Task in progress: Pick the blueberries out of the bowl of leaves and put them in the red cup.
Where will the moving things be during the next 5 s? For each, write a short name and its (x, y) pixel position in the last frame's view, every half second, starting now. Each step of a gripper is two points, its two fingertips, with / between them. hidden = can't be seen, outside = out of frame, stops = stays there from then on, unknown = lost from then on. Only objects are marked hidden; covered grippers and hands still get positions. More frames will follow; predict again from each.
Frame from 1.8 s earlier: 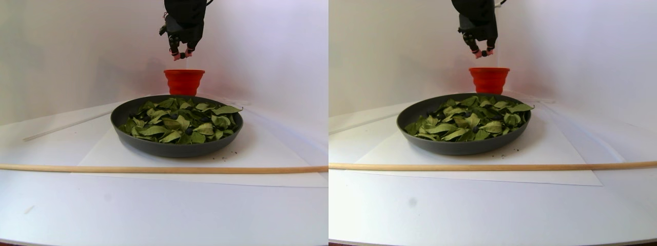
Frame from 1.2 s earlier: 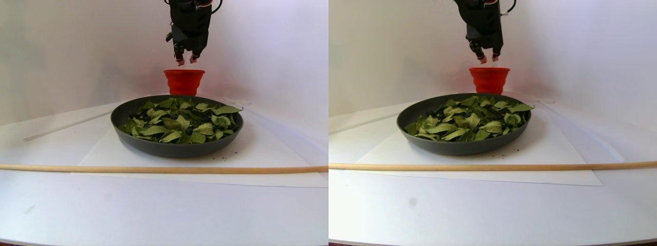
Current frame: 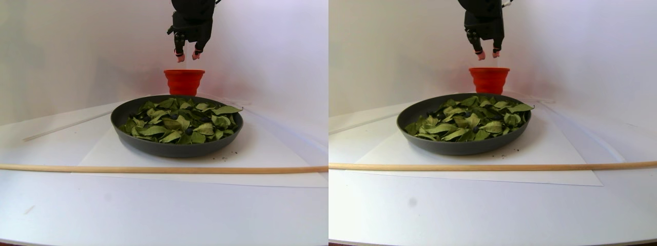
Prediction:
black robot gripper: (182, 60)/(195, 58) (185, 71)/(198, 70) (185, 67)/(199, 65) (185, 72)/(201, 70) (186, 80)/(202, 78) (185, 90)/(202, 88) (184, 98)/(201, 97) (182, 103)/(199, 102) (182, 106)/(200, 105) stops

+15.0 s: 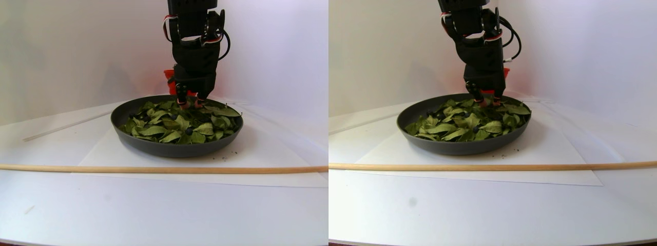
blueberry: (192, 108) (192, 108) (192, 108) (192, 108) (192, 107) (191, 105) (189, 97) (189, 87) (186, 78) (185, 75) (185, 68)
black robot gripper: (184, 108)/(199, 106) (184, 108)/(200, 106) (184, 110)/(200, 108) (185, 110)/(200, 108) (186, 109)/(199, 107) (185, 106)/(197, 104) (183, 98)/(195, 97) (183, 88)/(195, 86) (180, 80)/(193, 78) (179, 77)/(192, 75) (179, 70)/(191, 68)

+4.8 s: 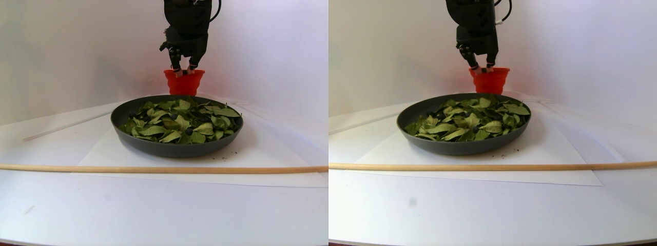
blueberry: (185, 73) (185, 60) (186, 55) (185, 60) hidden hidden hidden hidden hidden hidden hidden
black robot gripper: (179, 75)/(191, 73) (180, 63)/(191, 60) (180, 58)/(191, 55) (180, 63)/(190, 61) (178, 66)/(191, 63) (177, 65)/(190, 63) (174, 63)/(187, 61) (169, 63)/(182, 61) (163, 65)/(176, 63) (155, 70)/(169, 68) (147, 73)/(162, 71)

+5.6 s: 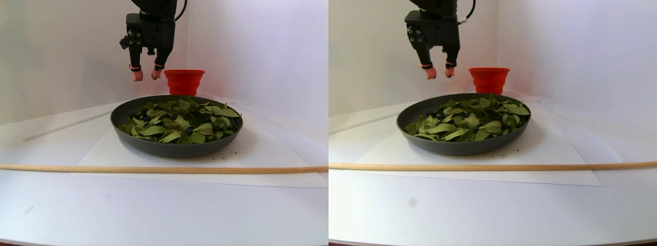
black robot gripper: (139, 80)/(155, 78) (137, 85)/(154, 83) (136, 96)/(153, 94) (135, 107)/(154, 105) (137, 112)/(156, 109) (139, 116)/(158, 113) (139, 118)/(157, 115) (138, 119)/(156, 115) stops

